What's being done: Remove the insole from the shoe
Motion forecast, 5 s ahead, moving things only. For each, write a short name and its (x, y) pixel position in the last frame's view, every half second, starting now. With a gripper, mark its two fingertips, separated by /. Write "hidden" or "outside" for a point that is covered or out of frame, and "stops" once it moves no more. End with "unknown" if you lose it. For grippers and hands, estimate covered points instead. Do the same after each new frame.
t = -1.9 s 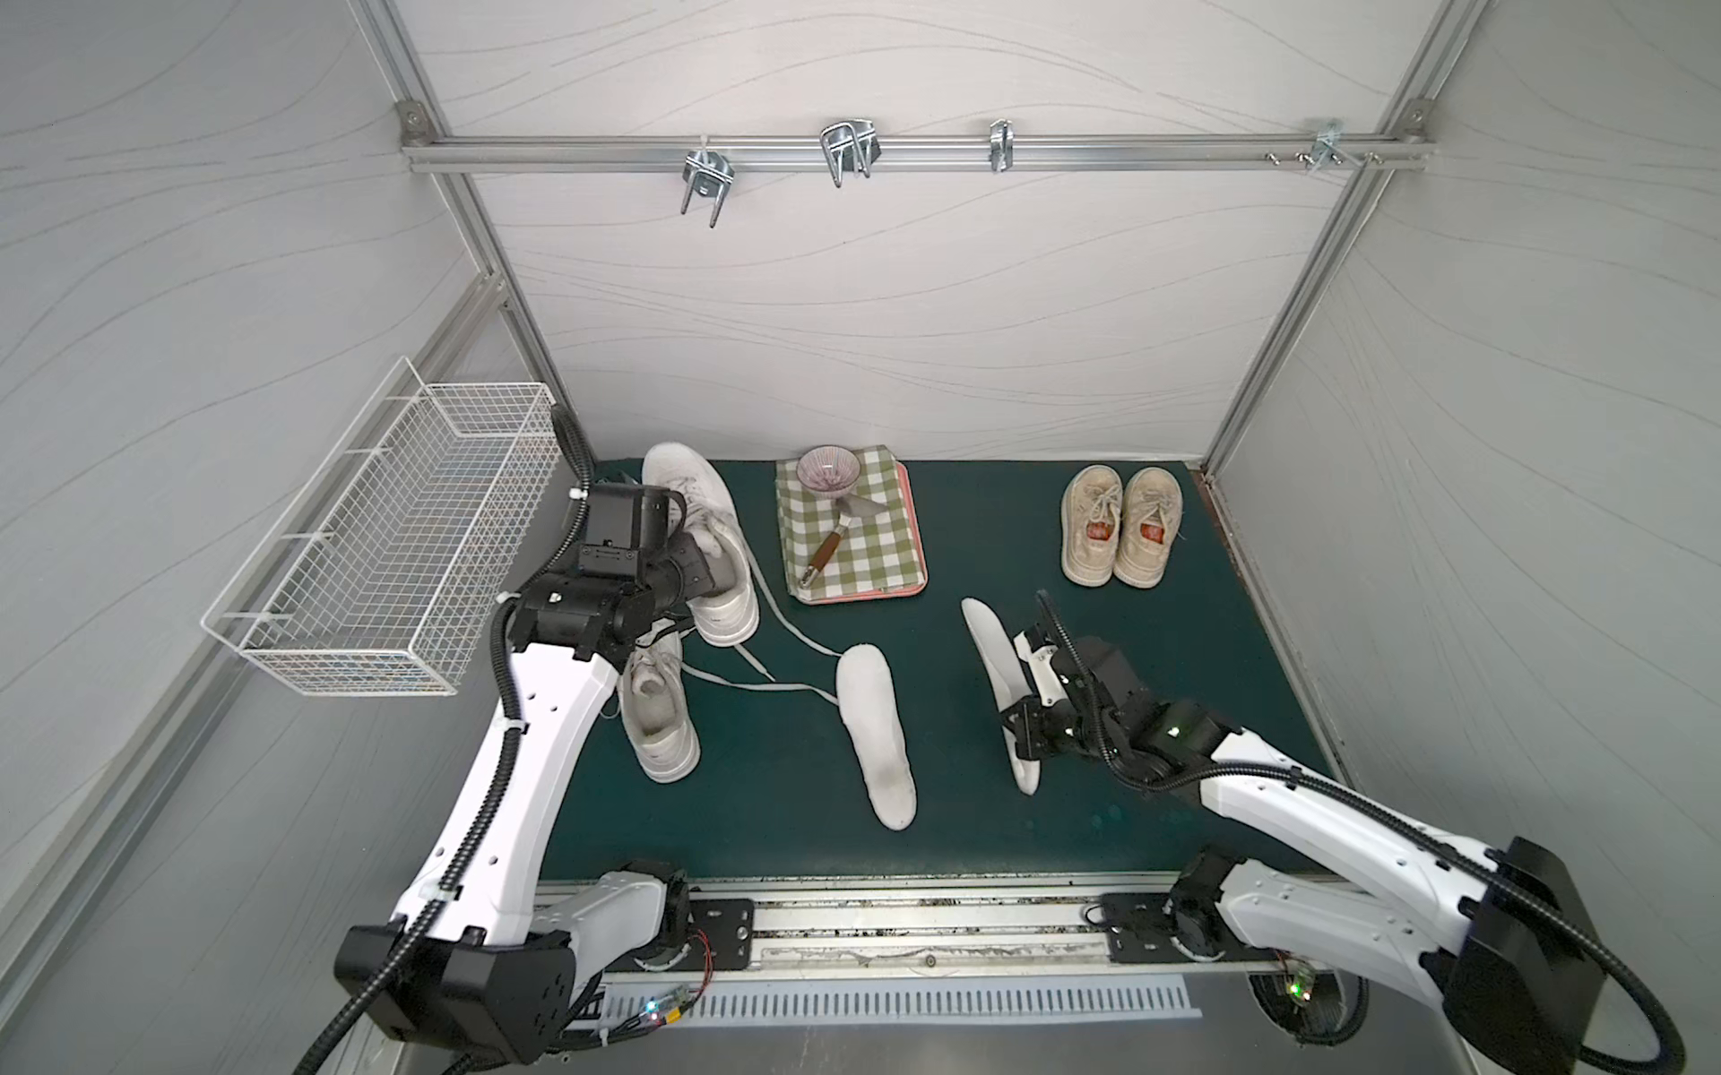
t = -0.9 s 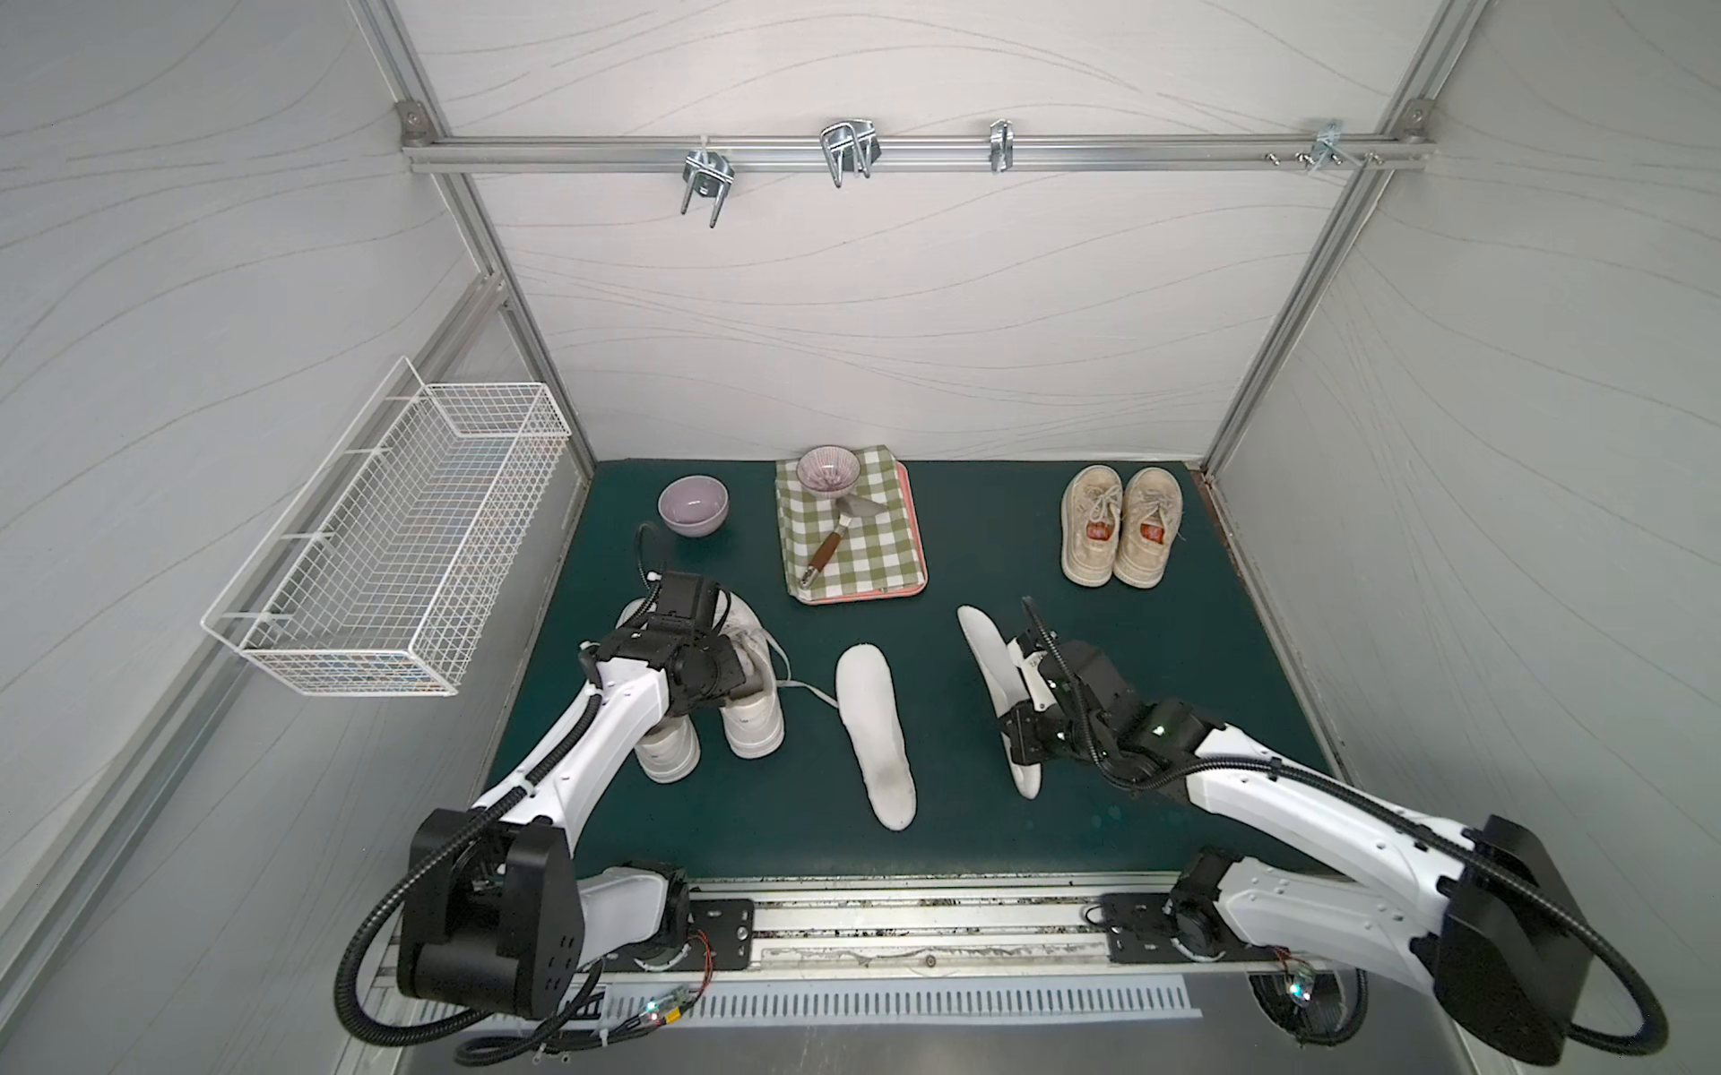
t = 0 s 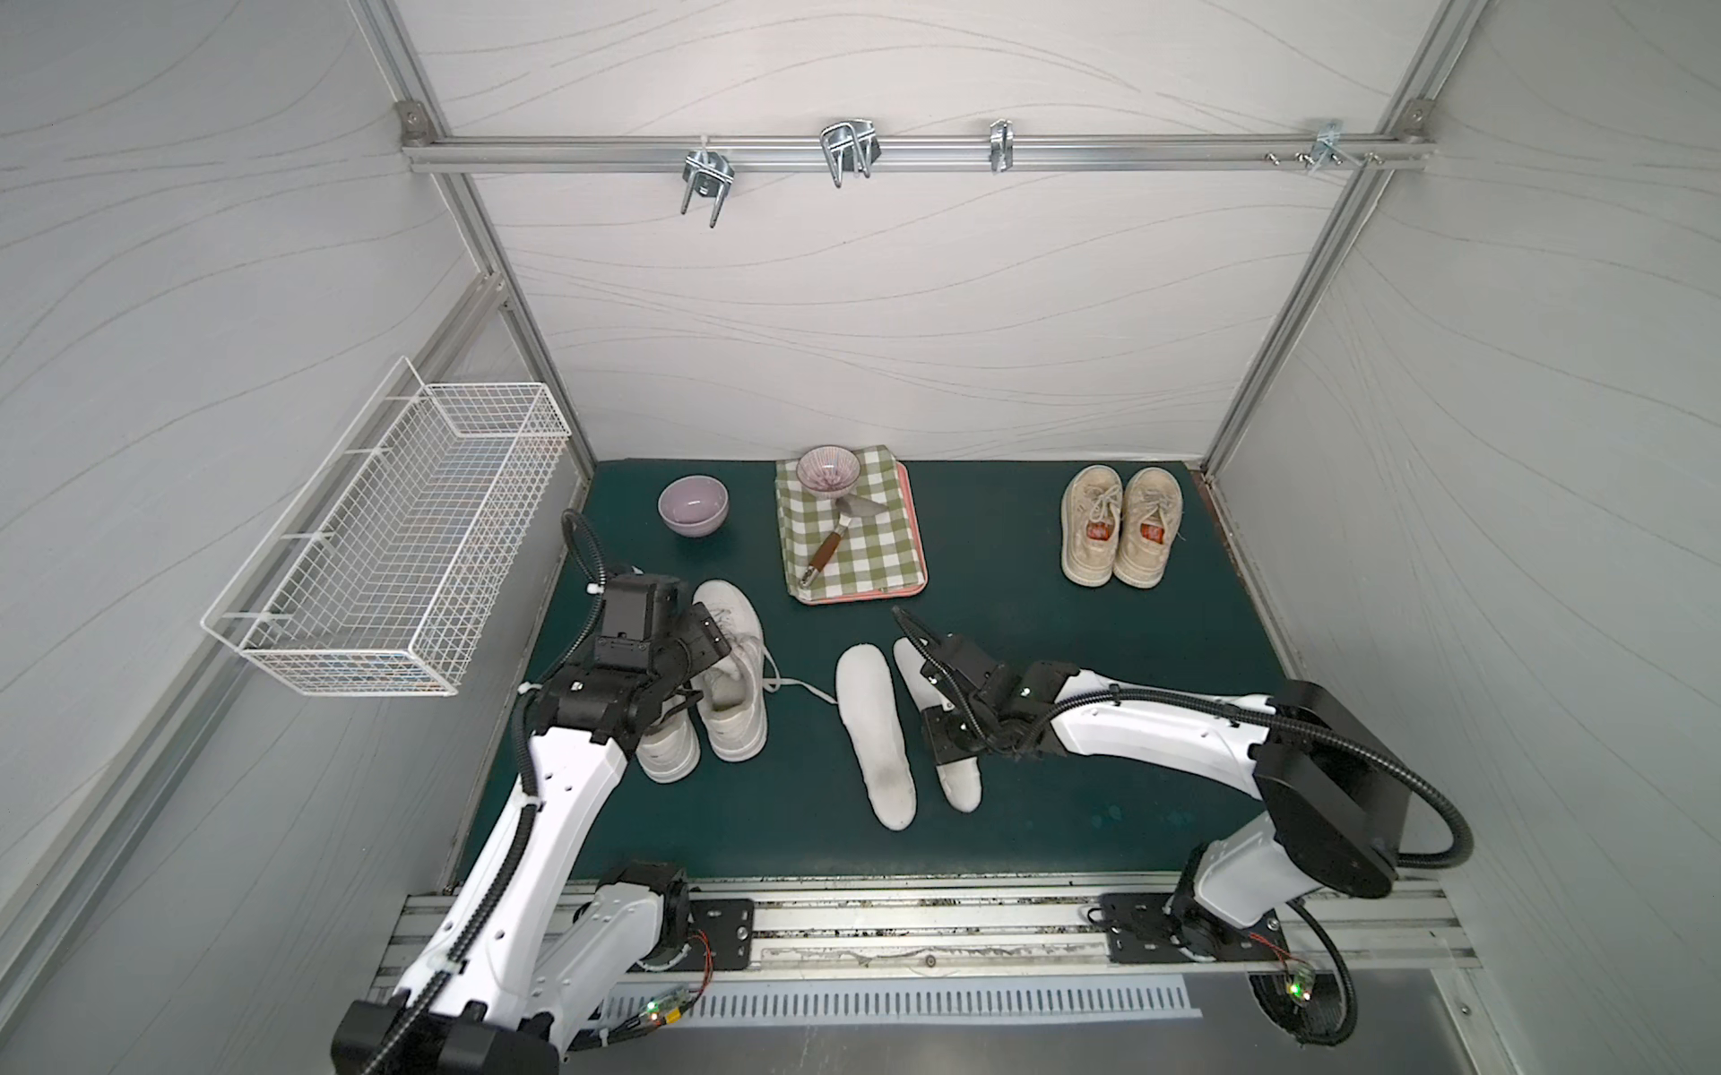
beige sneaker: (1092, 524) (1092, 524) (1092, 524) (1092, 524) (1088, 528) (1063, 579) (1042, 645) (1039, 659) stops
red insole: (1094, 527) (1094, 527) hidden hidden hidden hidden hidden hidden hidden (1043, 666) (1043, 666)
robot's left gripper: (663, 654)/(712, 625) (735, 626)/(791, 608) (787, 649)/(840, 644) (793, 651)/(846, 652) (797, 655)/(850, 657) (800, 661)/(852, 660) (828, 655)/(877, 653) (920, 657)/(966, 665) (984, 666)/(1025, 679) (984, 670)/(1026, 682) (1008, 651)/(1049, 663)
robot's right gripper: (927, 741)/(935, 739) (957, 680)/(992, 676) (1049, 529)/(1085, 538) (1063, 522)/(1092, 528) (1073, 532)/(1076, 533) (1048, 583)/(1050, 583) (1031, 659)/(1032, 659) (1054, 648)/(1071, 651) (1088, 662)/(1105, 670) stops

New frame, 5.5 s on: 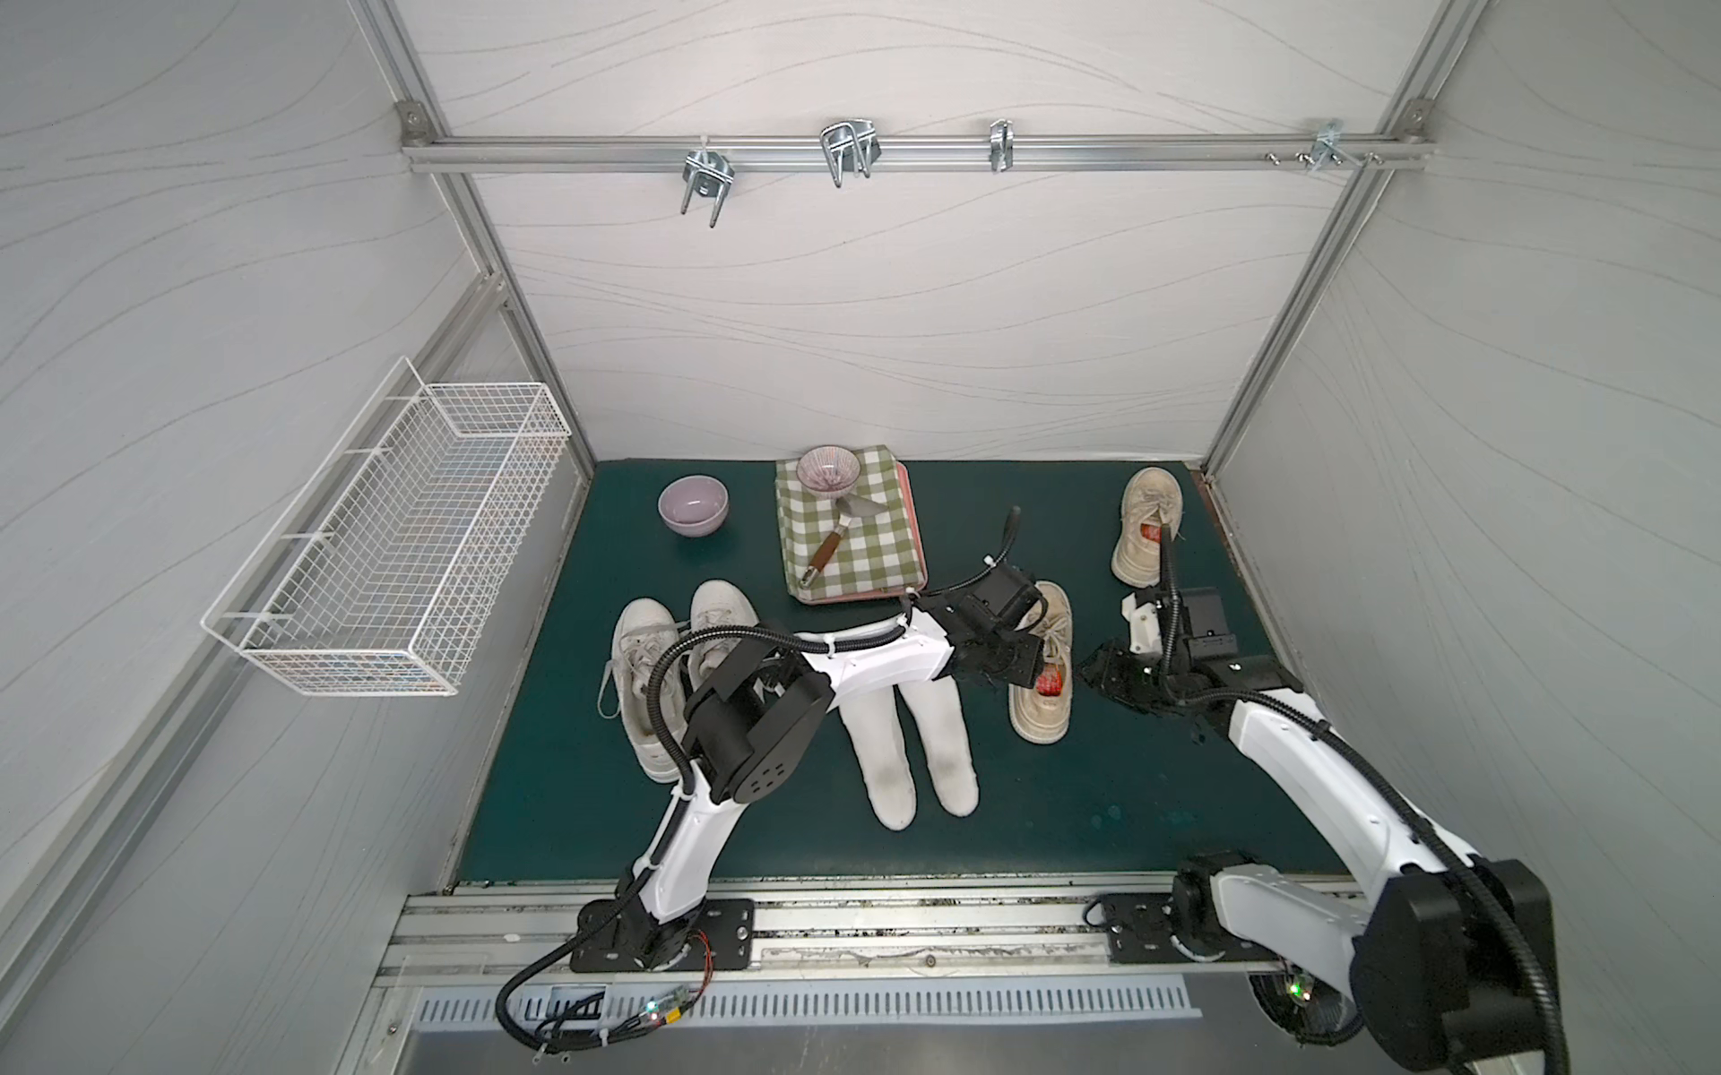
beige sneaker: (1041, 661) (1037, 672) (1033, 682) (1030, 692) (1033, 696) (1031, 695) (1029, 692) (1023, 687) (1016, 684) stops
red insole: (1043, 666) (1038, 676) (1034, 686) (1030, 694) (1033, 699) (1031, 697) (1028, 695) (1021, 690) (1014, 687) stops
robot's left gripper: (1015, 659)/(1043, 668) (1025, 670)/(1028, 670) (1015, 693)/(1017, 694) (1017, 694)/(1019, 695) (1020, 698)/(1022, 699) (1020, 699)/(1022, 701) (1010, 687)/(1012, 688) (995, 676)/(997, 677) (988, 675)/(990, 676) (977, 671)/(979, 672) (973, 670)/(975, 671)
robot's right gripper: (1074, 671)/(1093, 680) (1066, 664)/(1082, 671) (1043, 676)/(1052, 678) (1040, 686)/(1052, 687) (1026, 674)/(1043, 677) (1036, 665)/(1045, 666) (1051, 674)/(1052, 674) (1075, 666)/(1076, 666) (1076, 665)/(1078, 666) (1101, 645)/(1102, 646) (1151, 632)/(1152, 632)

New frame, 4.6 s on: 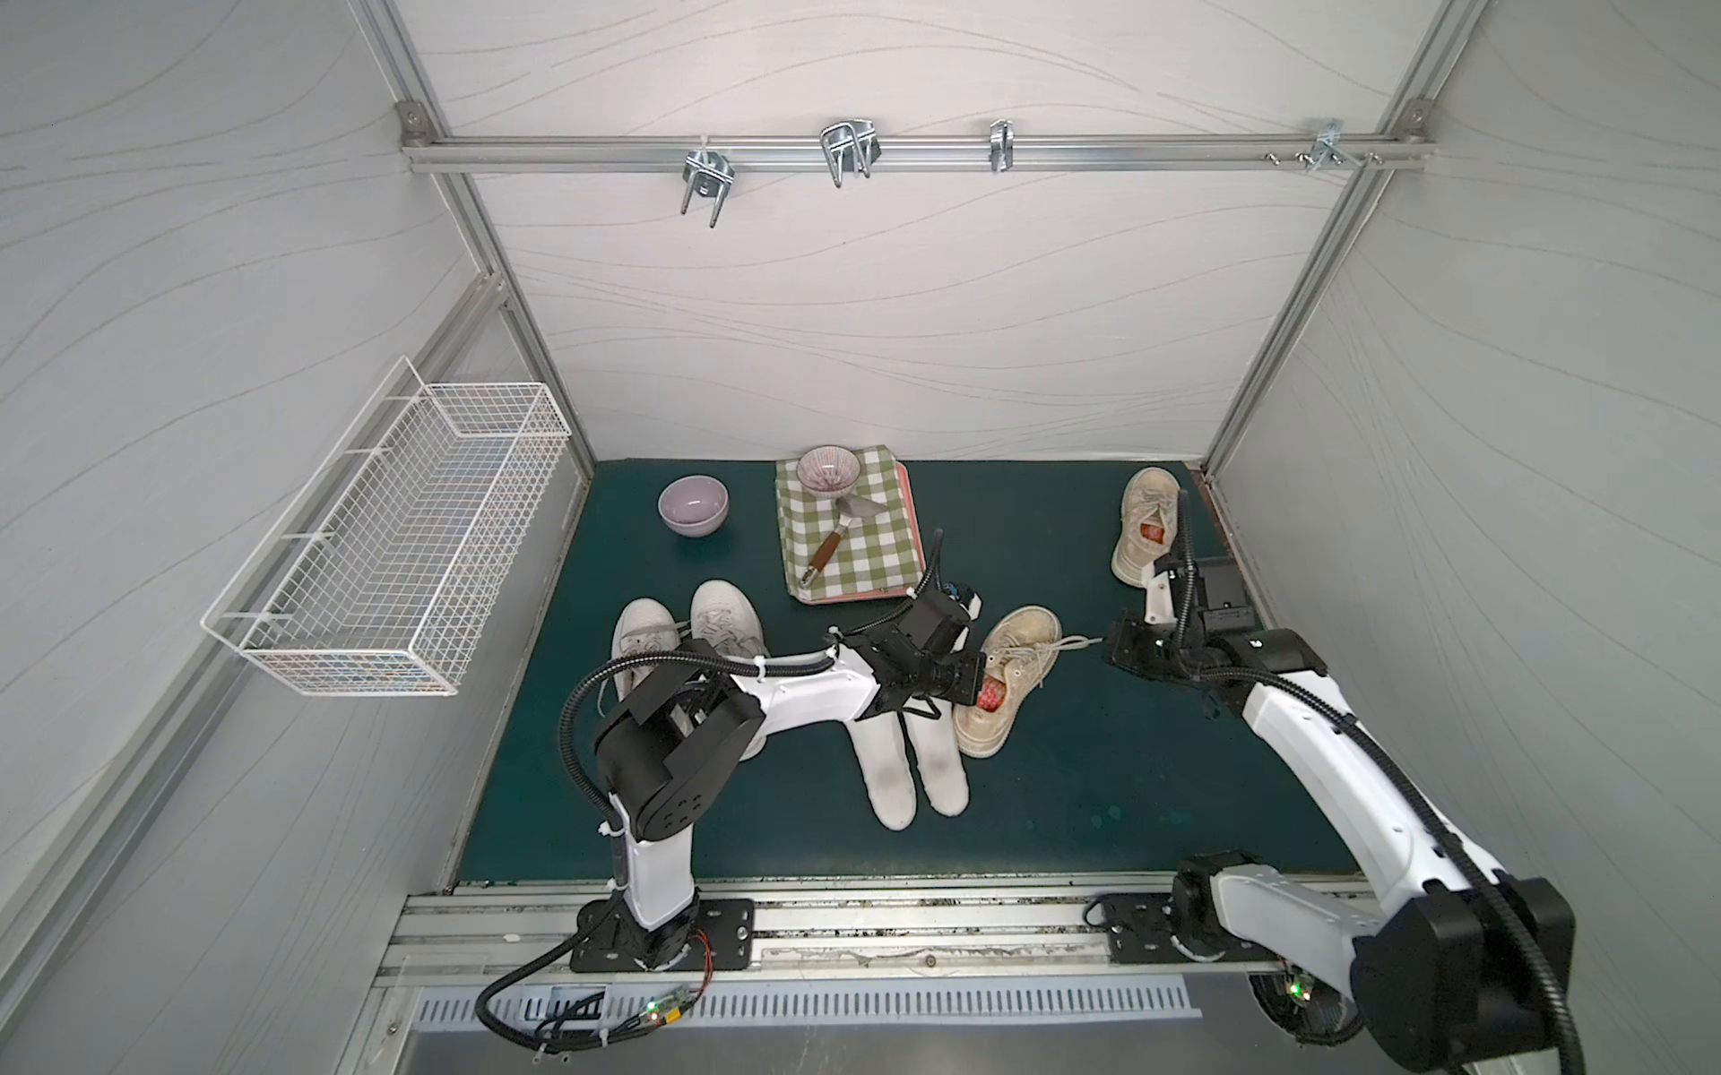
robot's left gripper: (977, 671)/(979, 672) (974, 670)/(976, 671) (981, 678)/(983, 679) (981, 678)/(983, 679) (981, 679)/(983, 679) (978, 676)/(980, 677) (972, 670)/(974, 670) (972, 670)/(974, 670) (976, 672)/(978, 673) (999, 686)/(1001, 686) (1008, 698)/(1010, 699)
robot's right gripper: (1105, 643)/(1106, 644) (1149, 632)/(1150, 633) (1102, 632)/(1133, 646) (1032, 667)/(1054, 673) (1026, 673)/(1040, 677) (1050, 657)/(1051, 657) (1136, 652)/(1137, 652) (1169, 650)/(1170, 651) (1116, 638)/(1167, 658) (1023, 659)/(1076, 660) (1023, 652)/(1073, 655)

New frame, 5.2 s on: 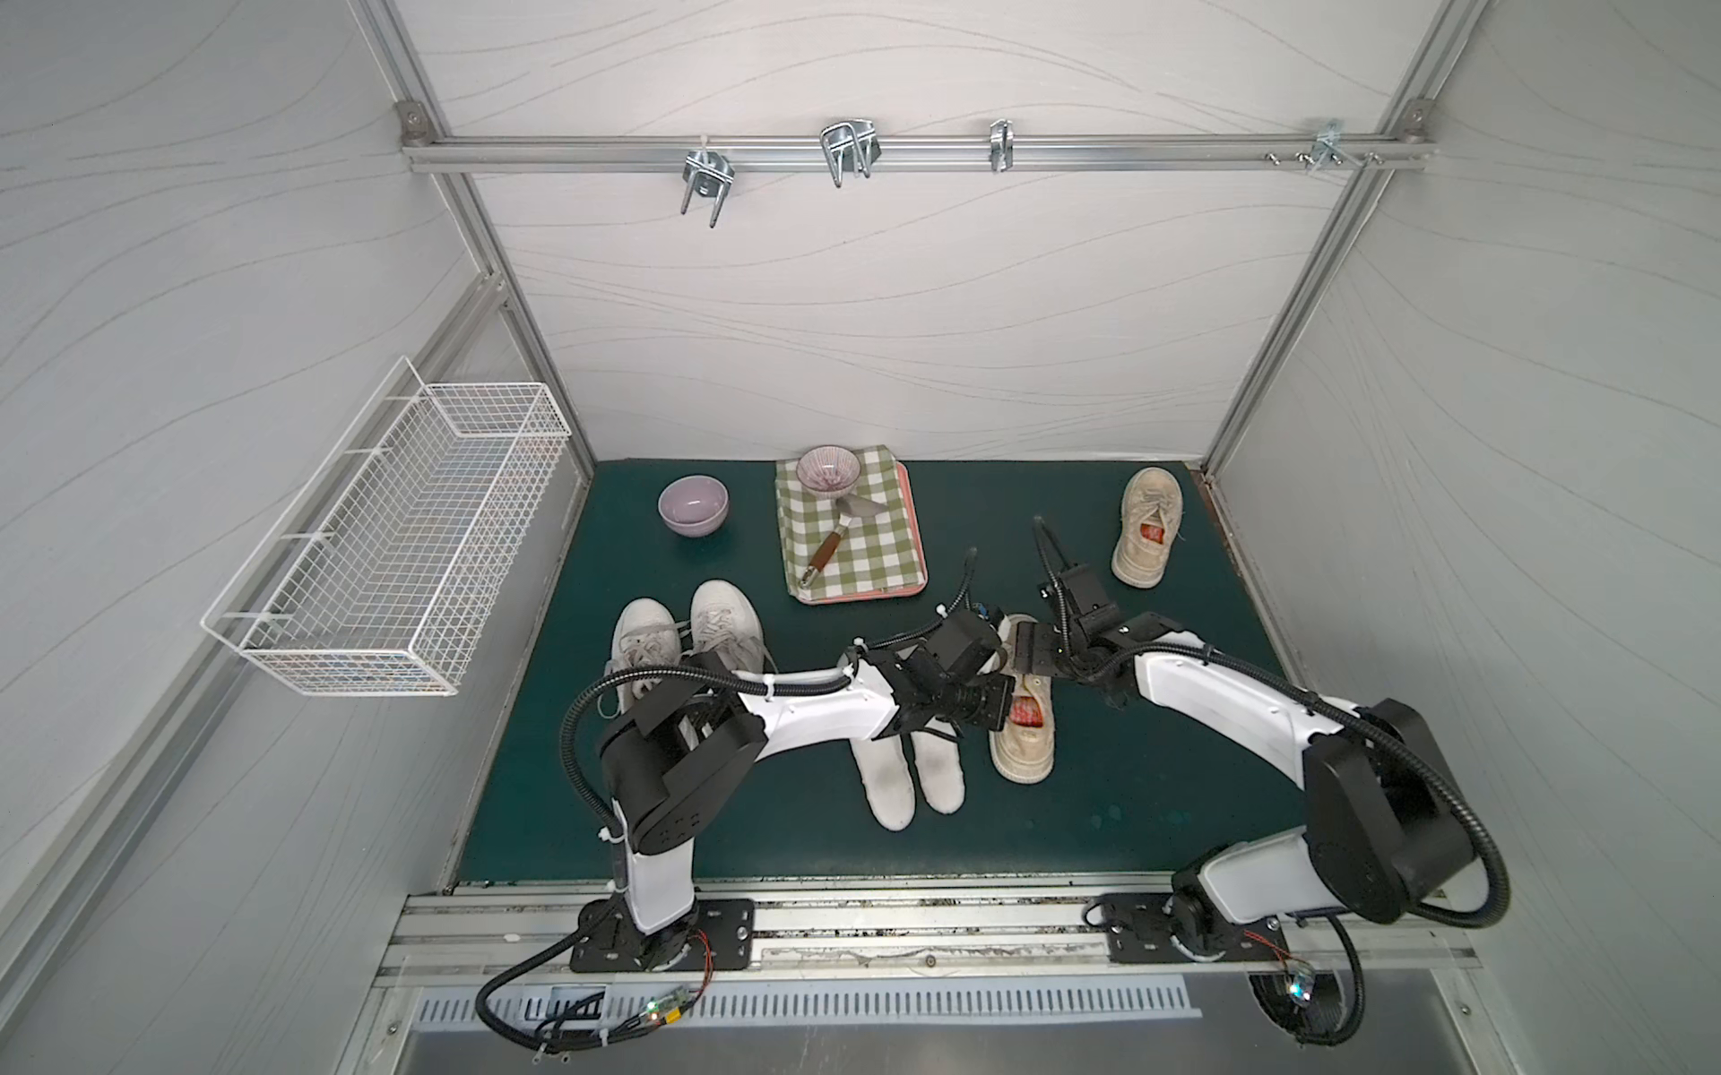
robot's left gripper: (1011, 702)/(1013, 703) (1014, 712)/(1016, 712) (1002, 707)/(1004, 707) (991, 660)/(993, 660) (1005, 679)/(1028, 683) (994, 666)/(1023, 671) (999, 669)/(1024, 673) (997, 670)/(1000, 670) stops
robot's right gripper: (1021, 648)/(1079, 655) (1021, 601)/(1077, 625) (1023, 560)/(1077, 587) (1036, 640)/(1085, 656) (1028, 662)/(1069, 670) (1022, 669)/(1055, 673) (1030, 669)/(1051, 671) (1050, 669)/(1051, 669) (1046, 675)/(1052, 676) (1012, 684)/(1047, 685) (1004, 673)/(1046, 676)

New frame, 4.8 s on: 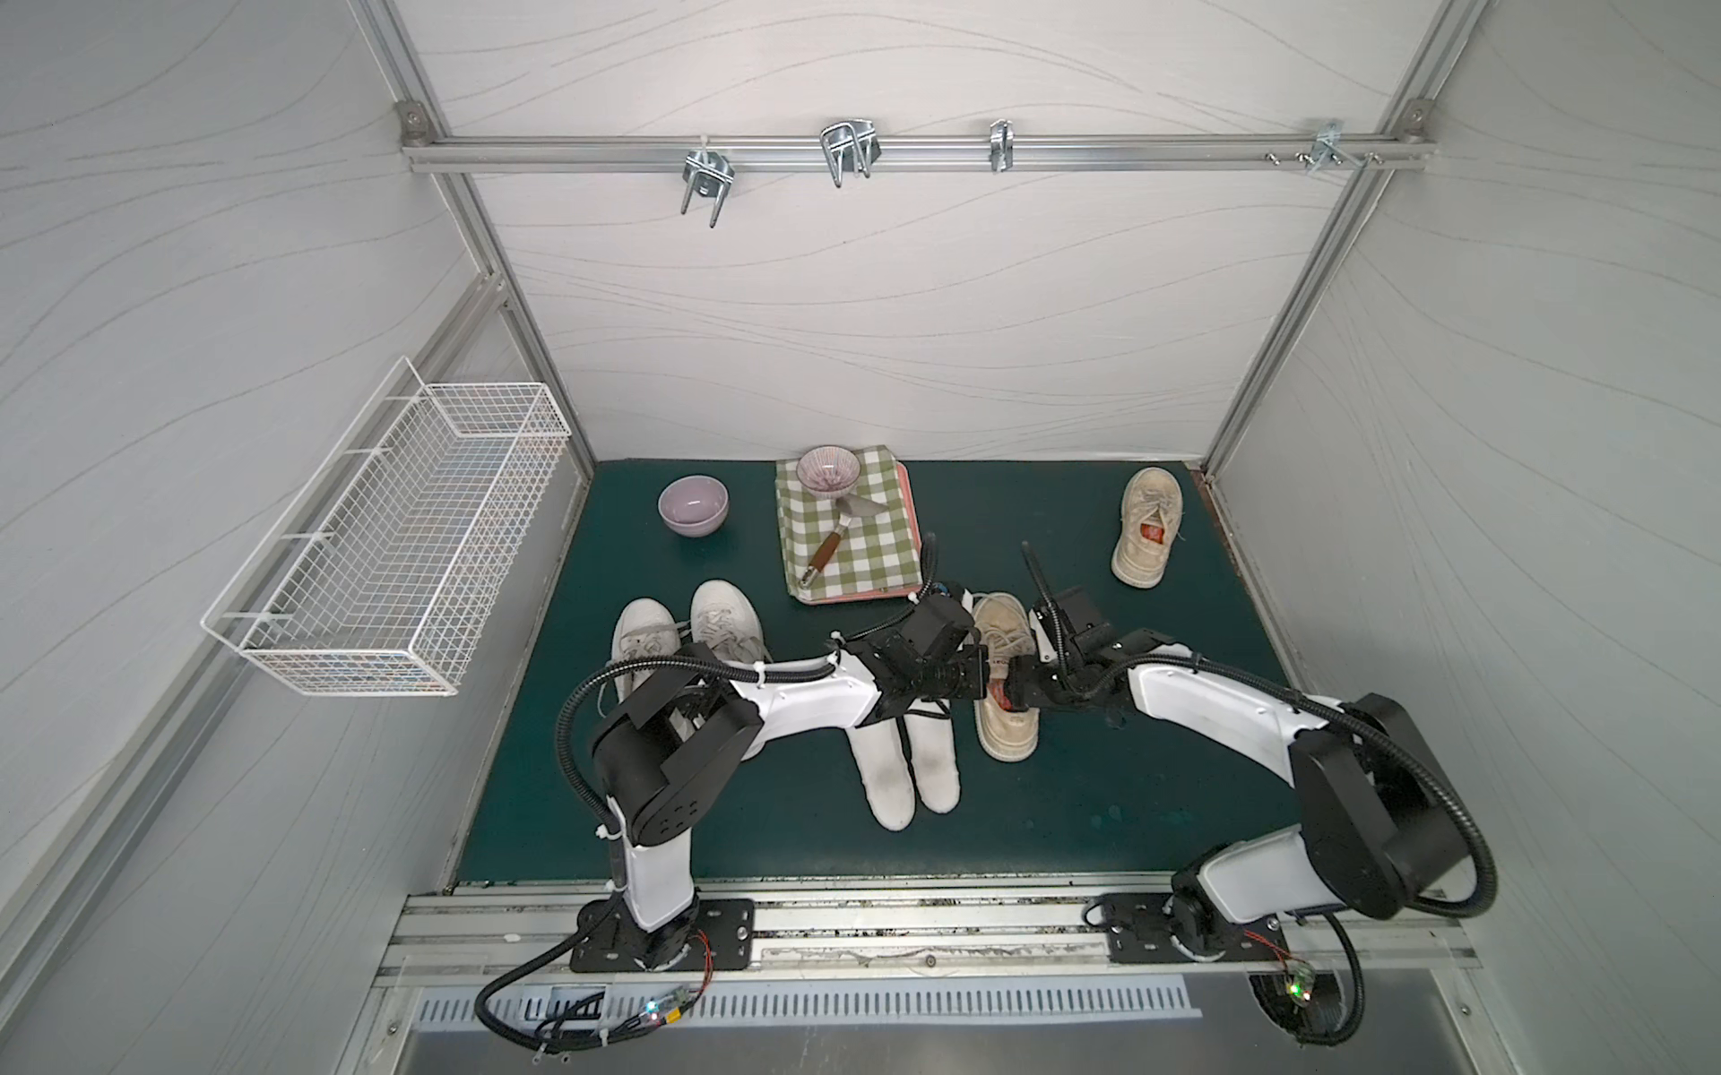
robot's right gripper: (1006, 690)/(1047, 691) (1006, 658)/(1049, 663) (1011, 651)/(1051, 656) (1016, 663)/(1044, 666) (1000, 684)/(1025, 686) (999, 689)/(1030, 692) (999, 681)/(1035, 684) (1005, 685)/(1023, 686) stops

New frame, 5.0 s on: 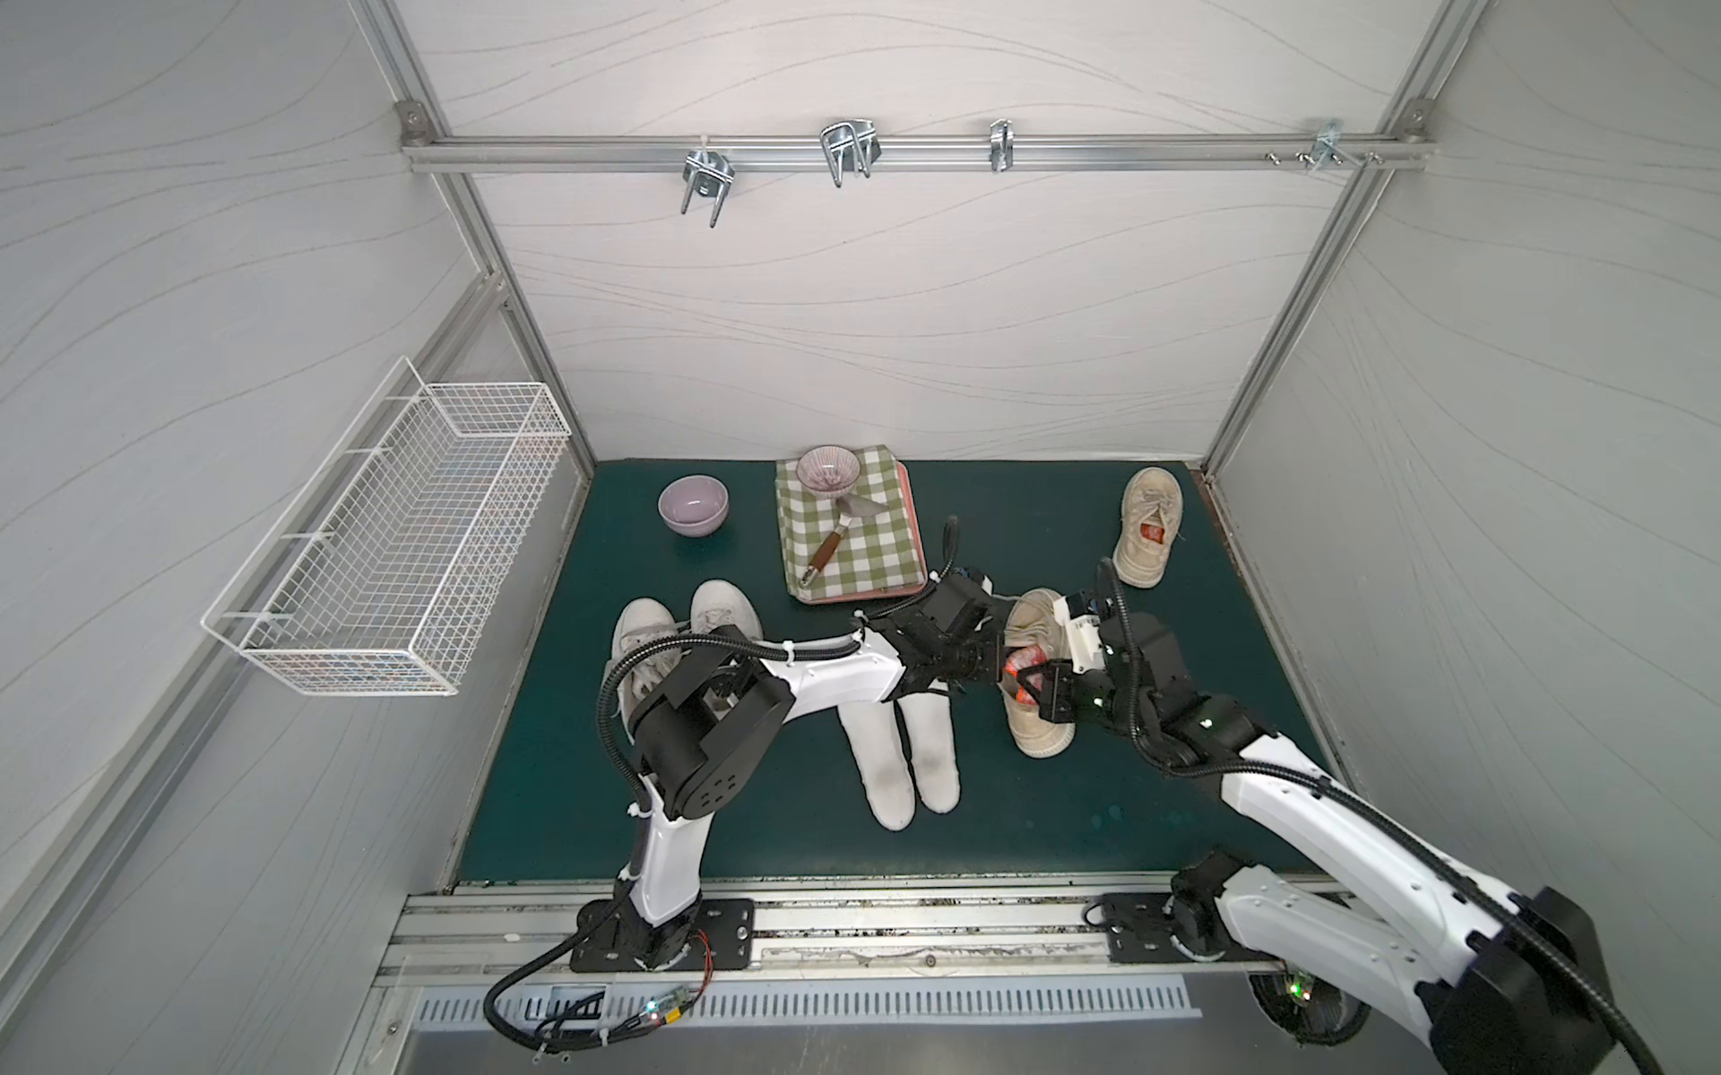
beige sneaker: (1038, 672) (1019, 658) (1019, 629) (998, 551) stops
red insole: (1033, 675) (1051, 642) (1070, 658) (1059, 696) (1034, 695) (1008, 694) (992, 696) (992, 702) stops
robot's left gripper: (995, 654)/(999, 654) (999, 642)/(1003, 642) (1006, 606)/(1009, 606) (992, 534)/(995, 534) (970, 528)/(987, 526) (941, 513)/(981, 508) (870, 593)/(915, 589) (846, 609)/(891, 604) (828, 623)/(873, 622) stops
robot's right gripper: (1016, 678)/(1021, 677) (1048, 671)/(1053, 670) (1069, 682)/(1074, 682) (1056, 714)/(1061, 714) (1022, 734)/(1027, 734) (1004, 720)/(1009, 720) (989, 707)/(995, 708) (988, 715)/(1024, 716) (1061, 568)/(1102, 583) (1116, 517)/(1148, 532) (1123, 514)/(1144, 523)

